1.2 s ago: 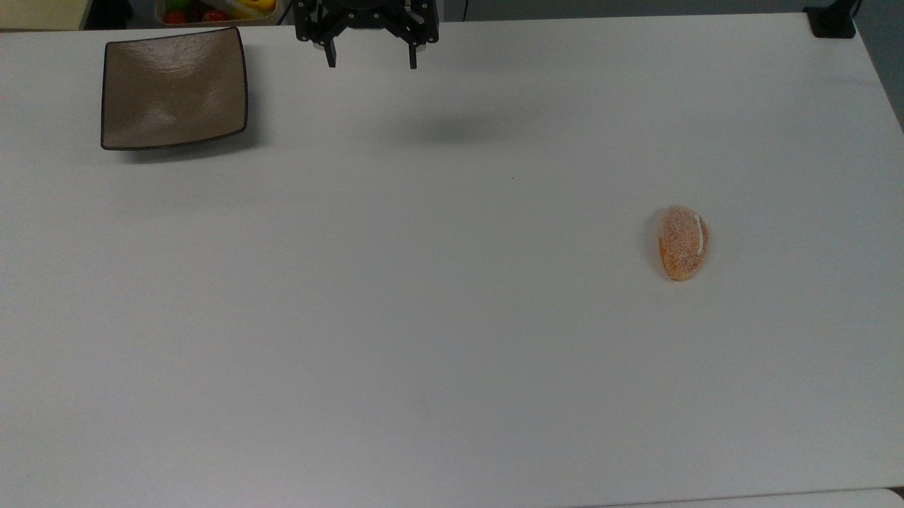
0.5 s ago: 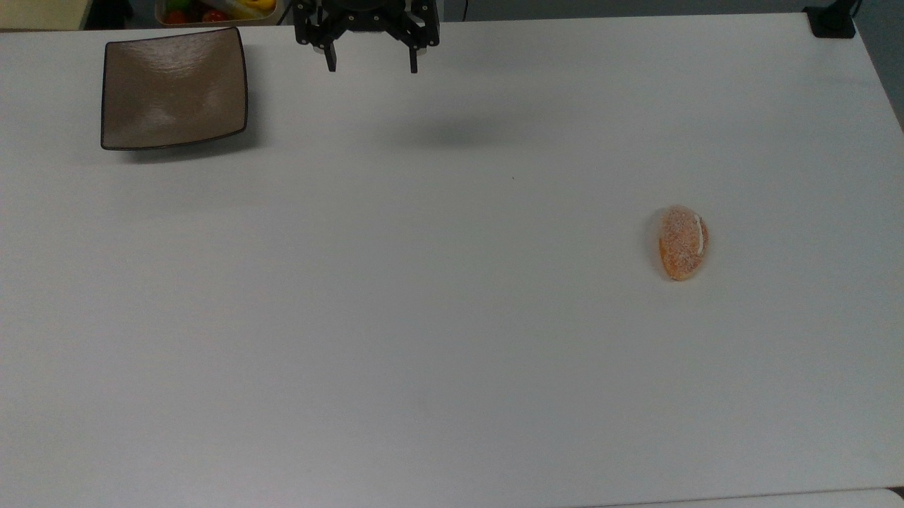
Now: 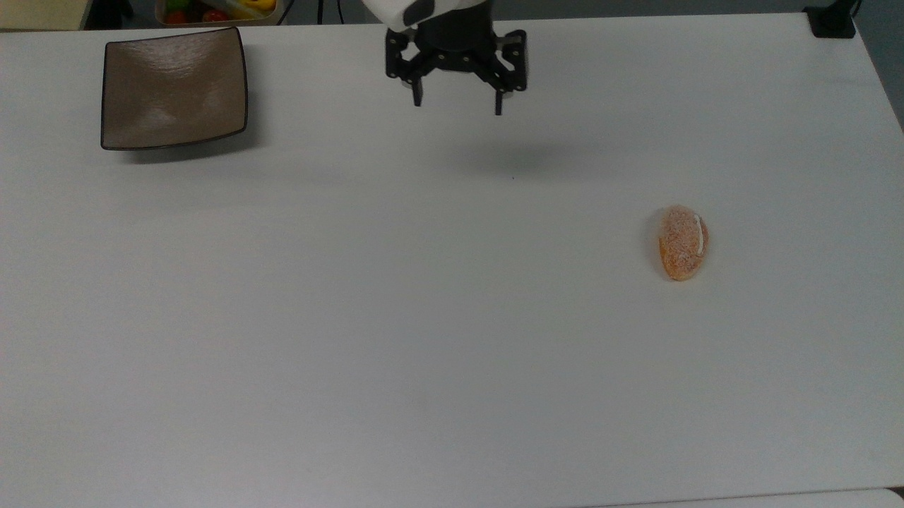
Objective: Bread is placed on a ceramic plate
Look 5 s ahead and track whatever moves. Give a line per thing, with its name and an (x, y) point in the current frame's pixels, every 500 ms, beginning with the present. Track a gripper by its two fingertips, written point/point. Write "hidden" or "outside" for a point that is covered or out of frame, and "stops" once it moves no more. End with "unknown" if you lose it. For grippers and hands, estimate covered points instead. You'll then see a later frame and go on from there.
oval bread roll: (684, 243) (684, 243) (684, 243) (684, 243) (679, 244) (667, 245) (583, 224) (411, 177) (280, 135) (216, 106) (185, 82)
black two-finger gripper: (418, 104)/(499, 114) (566, 143)/(646, 148) (643, 168)/(717, 171) (643, 217)/(710, 224) (649, 230)/(703, 235) (652, 236)/(687, 237) (572, 214)/(604, 216) (398, 166)/(429, 169) (265, 123)/(297, 125) (199, 94)/(232, 96) (167, 70)/(201, 72)

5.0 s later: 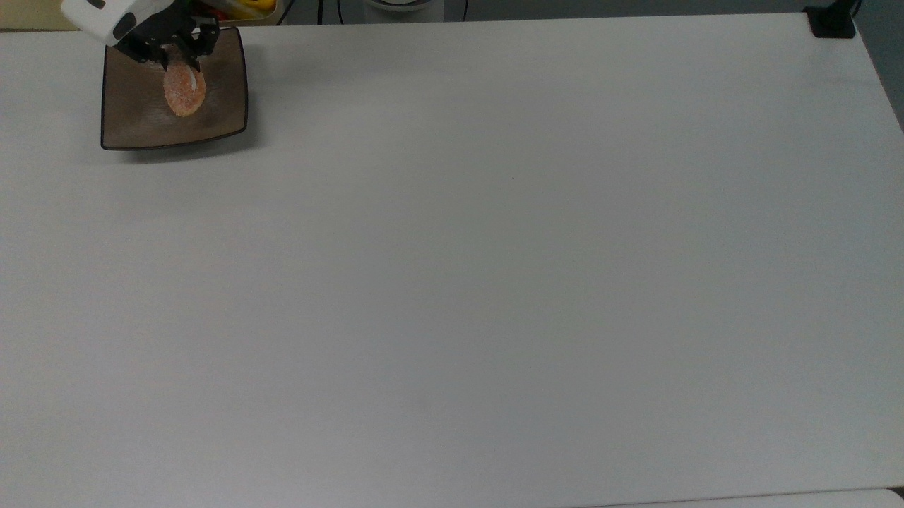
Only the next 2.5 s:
oval bread roll: (184, 80) (196, 93) stops
black two-finger gripper: (165, 69)/(199, 71) (162, 77)/(218, 70) (160, 82)/(229, 75) (165, 35)/(242, 31) outside (364, 21)/(449, 10)

